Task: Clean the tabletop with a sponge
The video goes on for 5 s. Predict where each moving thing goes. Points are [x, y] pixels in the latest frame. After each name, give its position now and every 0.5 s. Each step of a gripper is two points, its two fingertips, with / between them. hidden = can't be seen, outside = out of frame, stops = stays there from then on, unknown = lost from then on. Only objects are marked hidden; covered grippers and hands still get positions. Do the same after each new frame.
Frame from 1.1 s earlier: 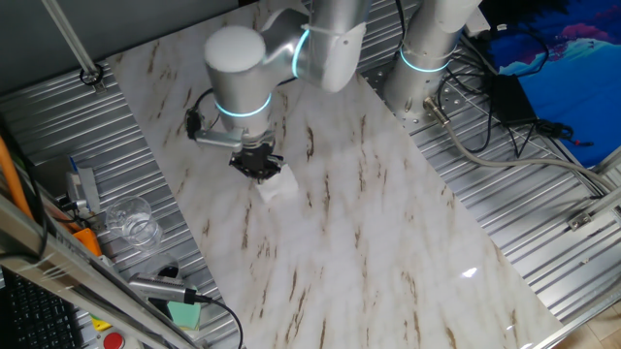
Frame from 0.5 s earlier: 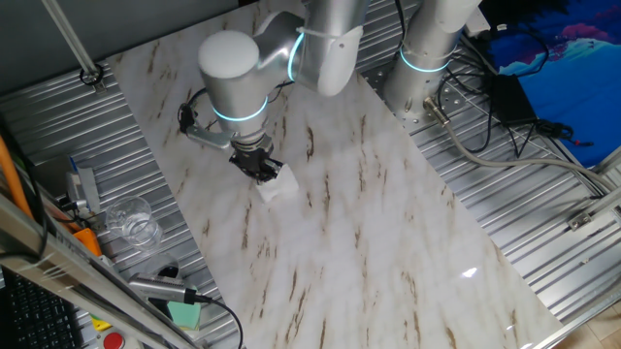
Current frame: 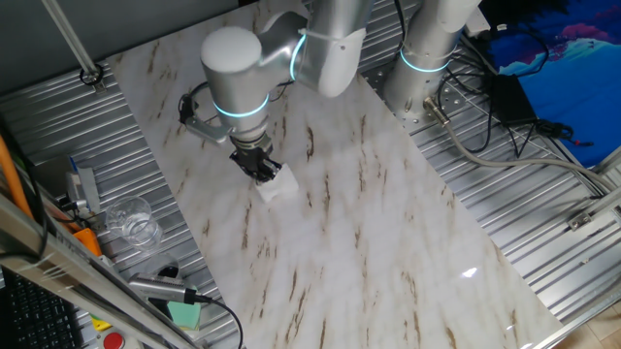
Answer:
white sponge: [277, 182] [275, 181] [272, 175] [262, 153] [259, 137] [261, 136] [261, 140] [262, 152] [265, 168] [267, 177] [263, 185]
gripper: [260, 182]/[260, 182] [261, 182]/[261, 182] [255, 173]/[255, 173] [247, 148]/[247, 148] [245, 131]/[245, 131] [245, 133]/[245, 133] [251, 148]/[251, 148] [260, 166]/[260, 166] [261, 182]/[261, 182] [263, 188]/[263, 188] [253, 189]/[253, 189]

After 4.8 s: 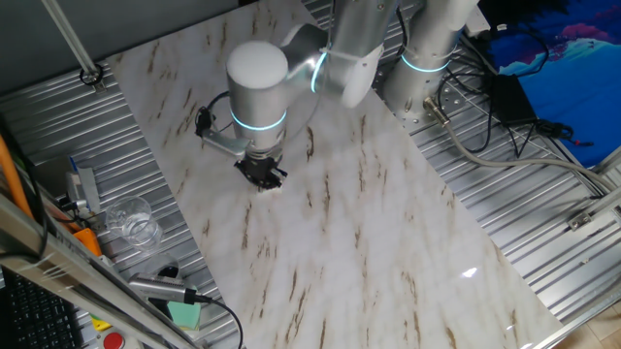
white sponge: [268, 179] [257, 181] [249, 169] [243, 159] [244, 157] [256, 163] stops
gripper: [261, 188]/[261, 188] [245, 185]/[245, 185] [232, 169]/[232, 169] [226, 158]/[226, 158] [227, 157]/[227, 157] [239, 164]/[239, 164] [244, 167]/[244, 167] [242, 163]/[232, 160] [219, 151]/[215, 150] [209, 143]/[209, 143] [210, 144]/[210, 144]

